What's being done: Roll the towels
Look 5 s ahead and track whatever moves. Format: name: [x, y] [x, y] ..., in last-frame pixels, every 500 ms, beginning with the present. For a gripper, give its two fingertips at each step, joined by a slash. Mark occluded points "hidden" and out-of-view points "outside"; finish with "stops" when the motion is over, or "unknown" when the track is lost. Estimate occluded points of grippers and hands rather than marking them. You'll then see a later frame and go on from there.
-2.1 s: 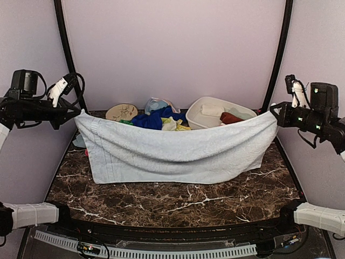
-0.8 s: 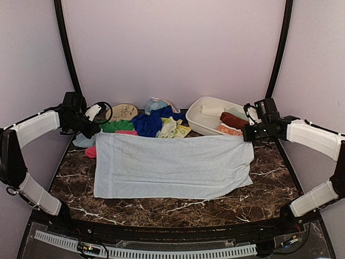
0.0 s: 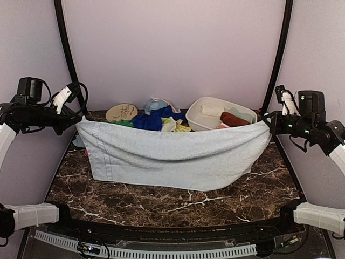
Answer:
large pale blue towel: [170, 155] [171, 161] [172, 167] [172, 171] [172, 168] [172, 174] [172, 180] [172, 183] stops
robot's left gripper: [81, 118]/[81, 118] [73, 125]/[74, 125] [97, 140]/[98, 141] [100, 133]/[100, 133] [99, 128]/[99, 128] [98, 140]/[98, 140] [96, 155]/[96, 155] [95, 166]/[95, 166] [93, 168]/[94, 169] [92, 169]/[92, 169] [87, 170]/[93, 183]
robot's right gripper: [264, 118]/[265, 118] [268, 115]/[269, 115] [245, 136]/[245, 136] [242, 134]/[243, 134] [242, 135]/[243, 135] [245, 144]/[246, 143] [249, 157]/[250, 157] [255, 168]/[255, 168] [255, 173]/[256, 173] [255, 174]/[256, 174] [256, 168]/[263, 171]

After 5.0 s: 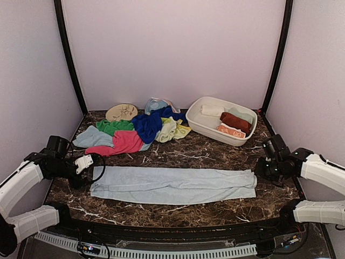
large pale blue towel: [171, 185] [171, 185] [171, 185] [171, 185] [171, 185] [172, 184] [172, 183] [172, 183] [171, 184] [183, 180] [195, 177]
robot's left gripper: [88, 170]/[93, 182] [91, 164]/[96, 177] [93, 176]/[97, 187] [91, 169]/[95, 181] [95, 167]/[99, 178] [92, 175]/[97, 186] [92, 171]/[96, 184] [94, 156]/[100, 170] [94, 164]/[99, 178] [95, 163]/[102, 179] [98, 159]/[104, 175]
robot's right gripper: [255, 169]/[262, 172] [248, 159]/[257, 162] [244, 178]/[249, 180] [244, 161]/[252, 164] [244, 178]/[252, 180] [244, 170]/[252, 172] [251, 165]/[257, 166] [245, 165]/[254, 167] [239, 171]/[246, 172] [252, 162]/[253, 162] [272, 149]/[273, 149]

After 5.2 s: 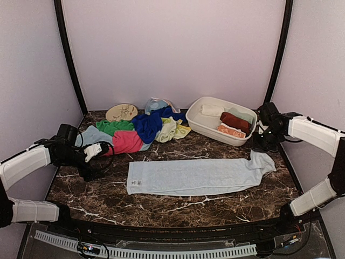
large pale blue towel: [201, 175] [187, 175] [175, 176] [171, 177] [170, 178] [169, 178] stops
robot's left gripper: [98, 159]/[104, 176] [96, 159]/[103, 175] [94, 158]/[101, 174] [94, 159]/[101, 175] [94, 161]/[101, 177] [94, 161]/[101, 177] [94, 159]/[101, 175] [97, 152]/[104, 165] [117, 154]/[123, 163] [129, 155]/[134, 163] [133, 162]/[136, 166]
robot's right gripper: [255, 149]/[255, 149] [203, 144]/[203, 144] [168, 149]/[169, 150] [154, 159]/[155, 160] [137, 159]/[145, 161] [148, 156]/[161, 159] [148, 173]/[161, 174] [137, 186]/[150, 184] [144, 174]/[156, 173] [152, 201]/[163, 197] [159, 196]/[169, 192]

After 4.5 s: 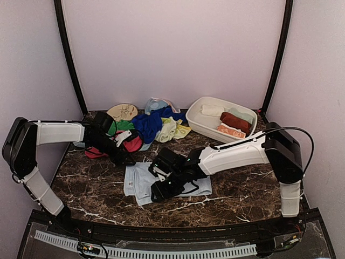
robot's left gripper: [129, 155]/[135, 164] [133, 163]/[136, 166] [133, 167]/[137, 171] [135, 172]/[135, 172] [138, 163]/[138, 163] [137, 158]/[137, 158] [133, 157]/[133, 157] [122, 158]/[131, 167] [135, 169]/[137, 180] [135, 179]/[137, 187] [128, 171]/[132, 186]
robot's right gripper: [152, 200]/[163, 196] [159, 195]/[169, 191] [168, 174]/[179, 170] [174, 173]/[184, 170] [182, 172]/[192, 169] [185, 177]/[195, 174] [187, 178]/[198, 174] [188, 179]/[199, 176] [183, 168]/[196, 165] [186, 158]/[196, 157] [189, 170]/[197, 170]

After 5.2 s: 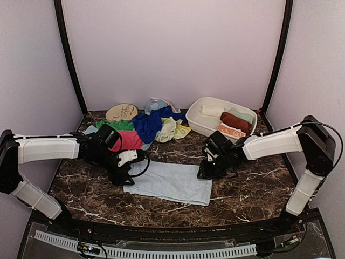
large pale blue towel: [169, 181] [172, 182] [180, 183] [187, 183] [186, 183] [184, 181] [178, 172] [177, 170] [176, 170] [172, 170] [170, 171]
robot's left gripper: [130, 169]/[133, 184] [132, 179]/[134, 193] [144, 164]/[147, 178] [158, 144]/[163, 159] [138, 124]/[146, 140] [134, 144]/[139, 161] [144, 163]/[143, 181] [157, 182]/[154, 200] [164, 190]/[161, 206] [156, 193]/[154, 205] [145, 175]/[144, 195]
robot's right gripper: [198, 177]/[205, 177] [196, 172]/[203, 172] [208, 193]/[215, 193] [201, 207]/[208, 206] [176, 168]/[185, 169] [168, 164]/[175, 165] [164, 149]/[172, 152] [188, 114]/[208, 120] [212, 135]/[233, 134] [206, 156]/[224, 144] [183, 206]/[187, 182]

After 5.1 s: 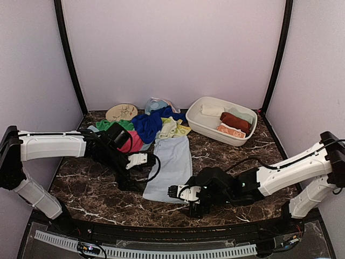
robot's left gripper: [142, 171]/[142, 191] [131, 175]/[131, 195] [133, 174]/[133, 194] [136, 175]/[134, 195] [148, 189]/[142, 208] [152, 195]/[148, 208] [151, 198]/[151, 201] [150, 195]/[150, 196] [151, 199]/[151, 200] stops
robot's right gripper: [181, 211]/[184, 187] [176, 201]/[177, 192] [176, 203]/[178, 194] [172, 199]/[172, 199] [174, 203]/[174, 203] [173, 202]/[173, 202] [172, 199]/[172, 199] [178, 182]/[182, 179] [173, 205]/[176, 192] [169, 210]/[171, 198] [166, 209]/[168, 197]

